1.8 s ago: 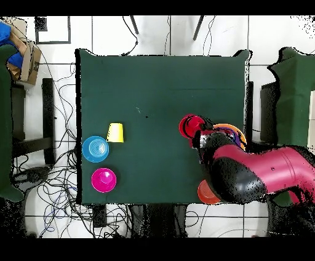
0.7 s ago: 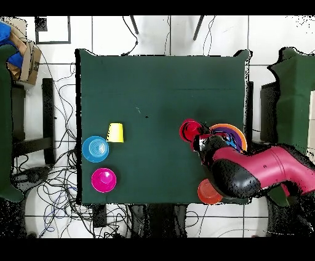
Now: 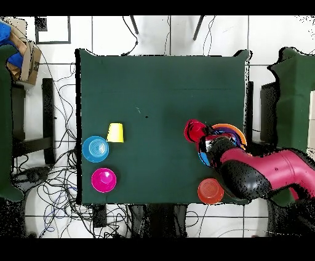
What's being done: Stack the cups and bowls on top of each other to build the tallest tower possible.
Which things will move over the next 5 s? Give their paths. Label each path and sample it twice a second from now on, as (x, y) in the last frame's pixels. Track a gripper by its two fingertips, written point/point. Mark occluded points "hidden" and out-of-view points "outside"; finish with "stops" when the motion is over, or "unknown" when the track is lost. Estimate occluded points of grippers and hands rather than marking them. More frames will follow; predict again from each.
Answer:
red plastic cup: (195, 131) (198, 130) (198, 130) (201, 128) (205, 126) (207, 126) (211, 134) (213, 145) (210, 148) (205, 144) (205, 137)
gripper: (206, 127)/(206, 127) (209, 126)/(209, 126) (209, 126)/(209, 126) (212, 124)/(212, 124) (217, 121)/(217, 121) (217, 122)/(217, 122) (222, 130)/(222, 130) (222, 144)/(222, 144) (217, 145)/(217, 145) (213, 142)/(213, 142) (214, 133)/(214, 133)

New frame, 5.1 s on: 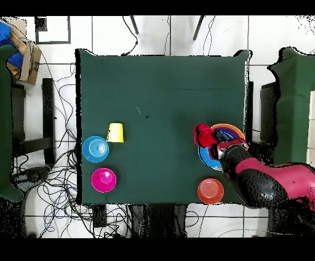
red plastic cup: (205, 135) (211, 135) (225, 141) (238, 149) (232, 154) (220, 153) (210, 152) (217, 157) (209, 158) (197, 156) (197, 154)
gripper: (215, 132)/(215, 132) (221, 133)/(221, 133) (236, 140)/(236, 140) (247, 147)/(247, 147) (240, 151)/(240, 151) (226, 149)/(226, 149) (217, 149)/(217, 149) (224, 154)/(224, 154) (217, 156)/(217, 156) (202, 151)/(202, 151) (203, 150)/(203, 150)

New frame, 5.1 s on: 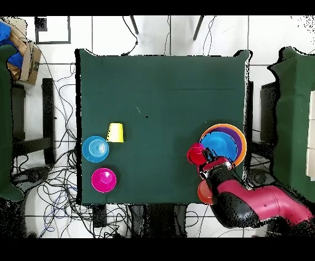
red plastic cup: (198, 154) (216, 156) (217, 156) (210, 154) (205, 152) (202, 151) (204, 152) (209, 154) (212, 154) (212, 152) (212, 151)
gripper: (206, 150)/(206, 150) (226, 151)/(226, 151) (227, 152)/(227, 152) (217, 149)/(217, 149) (211, 147)/(211, 147) (209, 146)/(209, 146) (211, 147)/(211, 147) (217, 150)/(217, 150) (220, 148)/(220, 148) (220, 147)/(220, 147) (218, 146)/(218, 146)

